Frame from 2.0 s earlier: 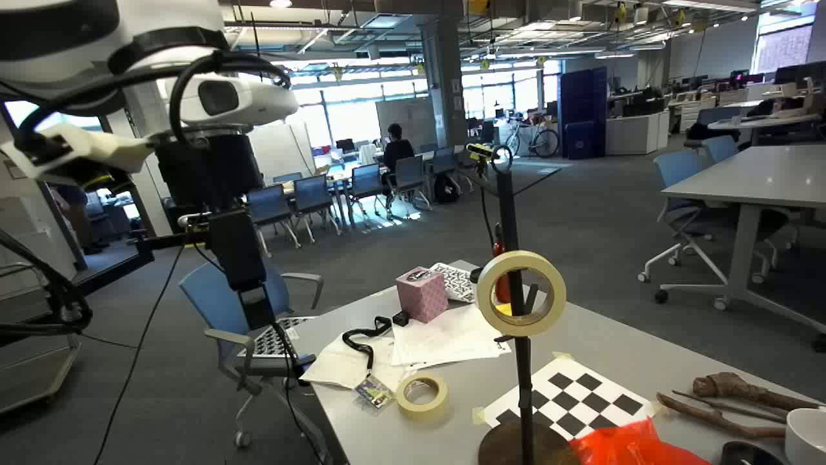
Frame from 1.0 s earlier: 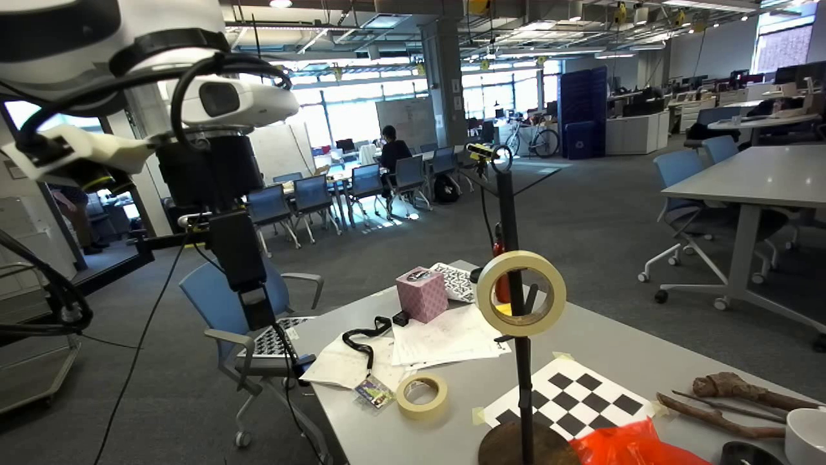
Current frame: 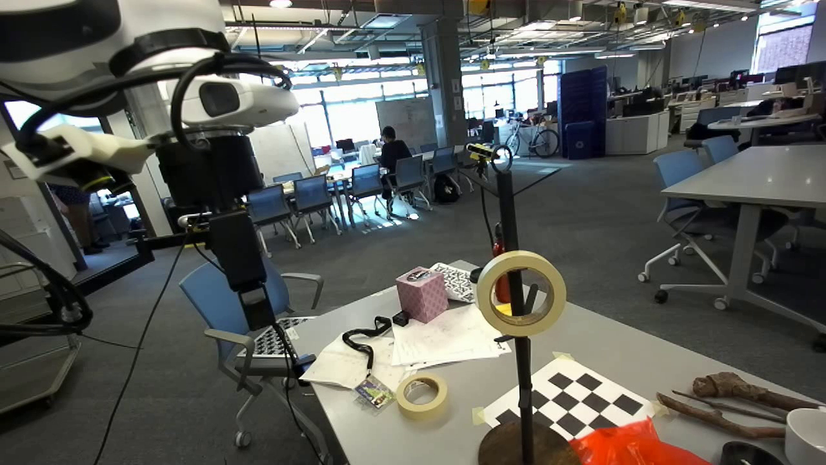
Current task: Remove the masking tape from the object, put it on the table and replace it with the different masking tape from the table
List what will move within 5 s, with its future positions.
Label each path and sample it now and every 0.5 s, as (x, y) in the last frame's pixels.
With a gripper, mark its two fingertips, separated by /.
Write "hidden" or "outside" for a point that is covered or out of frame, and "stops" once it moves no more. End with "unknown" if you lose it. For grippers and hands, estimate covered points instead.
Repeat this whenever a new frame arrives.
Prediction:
gripper: (263, 324)/(257, 300) (269, 330)/(261, 306) (302, 325)/(290, 303) (346, 300)/(332, 280) (368, 288)/(352, 268) (371, 293)/(355, 273) (396, 302)/(378, 285) (430, 302)/(412, 285) (460, 299)/(442, 282) (480, 300)/(463, 283) (494, 304)/(479, 287)

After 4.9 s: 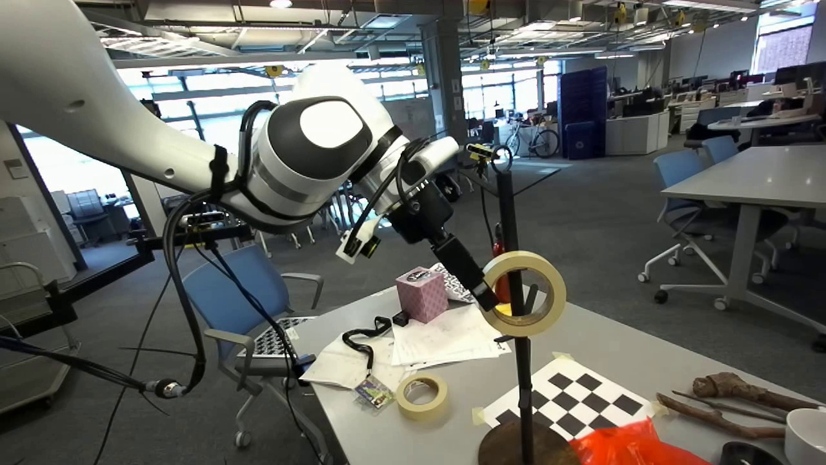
narrow beige masking tape roll: (520, 293) (518, 287) (516, 281) (514, 276) (510, 271) (505, 267) (484, 288) (448, 332) (392, 361) (394, 364) (417, 359)
gripper: (493, 304)/(477, 287) (498, 305)/(490, 295) (499, 303)/(495, 296) (483, 285)/(480, 280) (466, 280)/(466, 275) (466, 278)/(467, 273) (472, 283)/(475, 276) (427, 339)/(430, 327) (364, 370)/(366, 356) (360, 375)/(360, 361) (396, 366)/(394, 354)

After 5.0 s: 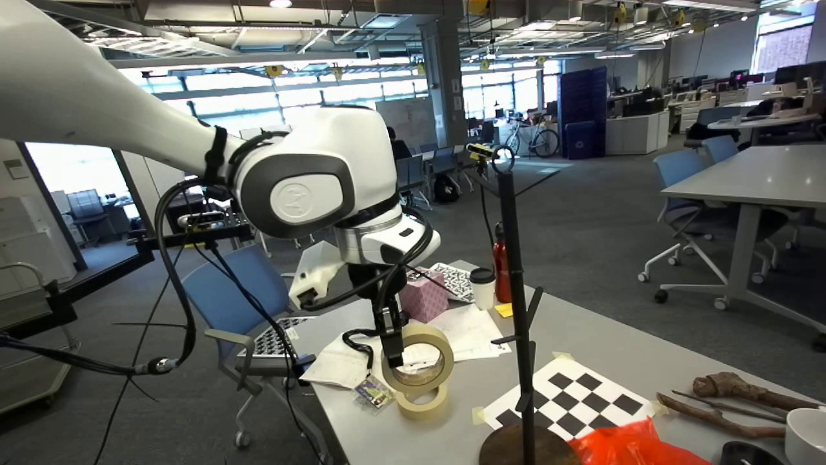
narrow beige masking tape roll: (417, 359) (426, 367) (426, 375) (422, 382) (426, 398) (429, 415) (432, 428) hidden hidden hidden hidden
gripper: (396, 366)/(394, 354) (409, 373)/(405, 363) (411, 380)/(406, 370) (407, 387)/(403, 378) (406, 382)/(402, 373) (411, 389)/(405, 375) (418, 399)/(406, 369) (431, 414)/(420, 381) (442, 417)/(429, 382) (436, 410)/(420, 375) (424, 399)/(406, 366)

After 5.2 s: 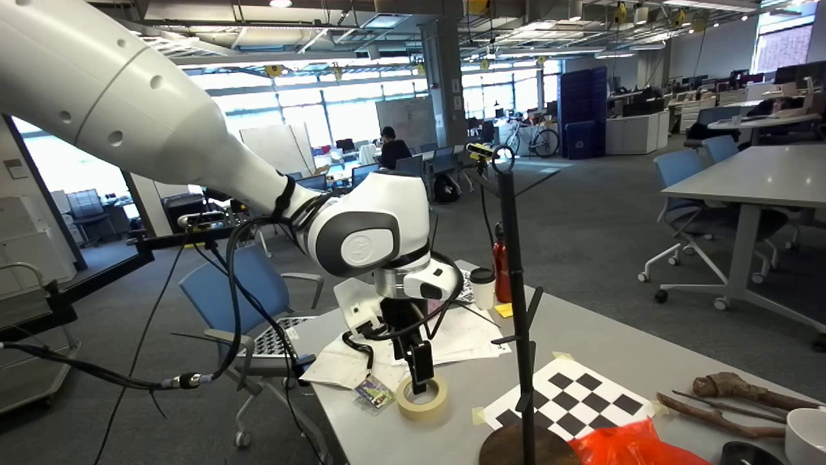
wide beige masking tape roll: (422, 395) (422, 395) (422, 395) (422, 395) (422, 395) (422, 395) (422, 395) (423, 395) (424, 394) (417, 382) (399, 371)
gripper: (420, 392)/(402, 361) (411, 394)/(393, 366) (412, 395)/(394, 367) (416, 398)/(399, 370) (420, 414)/(403, 383) (427, 419)/(411, 389) (436, 421)/(419, 391) (439, 423)/(428, 403) (439, 417)/(434, 409) (430, 402)/(426, 394) (408, 392)/(405, 383)

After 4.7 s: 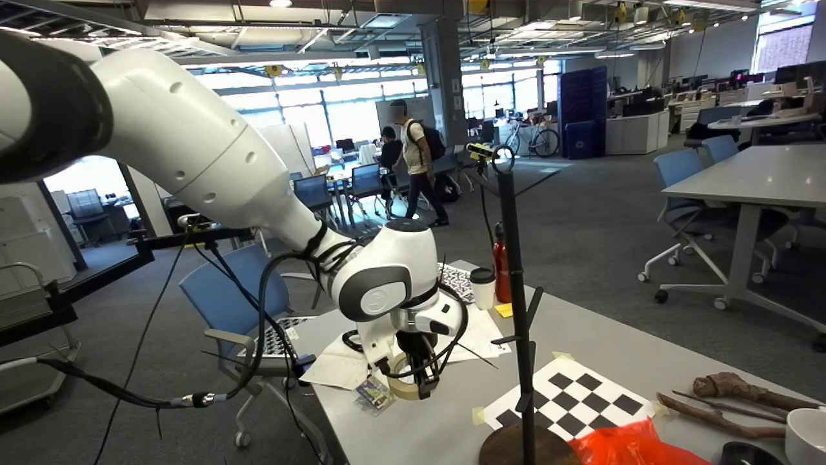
wide beige masking tape roll: (413, 376) (394, 370) (391, 375) (398, 383) (416, 394) (428, 395) (423, 382) (415, 369) (444, 344) (477, 345) (492, 354)
gripper: (424, 397)/(420, 388) (402, 394)/(398, 384) (399, 407)/(397, 395) (395, 409)/(393, 397) (411, 429)/(410, 415) (432, 440)/(432, 422) (419, 426)/(420, 408) (405, 417)/(407, 398) (435, 392)/(436, 372) (473, 394)/(472, 375) (487, 401)/(487, 382)

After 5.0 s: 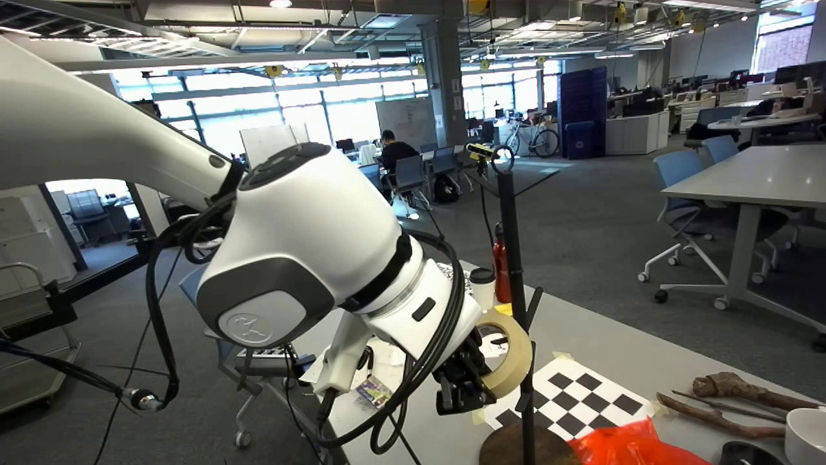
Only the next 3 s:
wide beige masking tape roll: (492, 354) (508, 359) (516, 362) stops
gripper: (487, 401)/(487, 382) (492, 431)/(491, 374) (477, 449)/(479, 380) (444, 435)/(445, 368) (418, 373)/(413, 317) (407, 350)/(401, 298) (407, 350)/(401, 298)

